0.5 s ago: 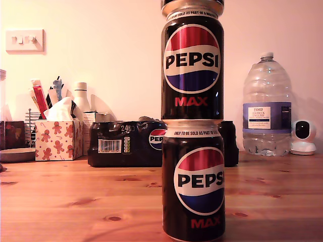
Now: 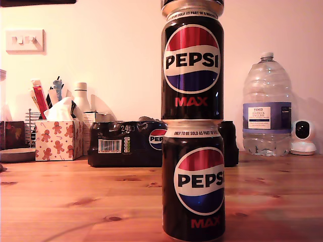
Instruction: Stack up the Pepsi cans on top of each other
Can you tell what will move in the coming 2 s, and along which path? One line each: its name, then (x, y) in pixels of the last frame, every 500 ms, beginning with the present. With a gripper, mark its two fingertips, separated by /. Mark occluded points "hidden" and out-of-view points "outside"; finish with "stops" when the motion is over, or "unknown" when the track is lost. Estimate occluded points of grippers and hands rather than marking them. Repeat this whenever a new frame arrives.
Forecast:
black robot gripper: (75, 1)/(75, 0) (63, 7)/(63, 3) (45, 20)/(45, 17) (35, 51)/(35, 48) (29, 70)/(29, 67)

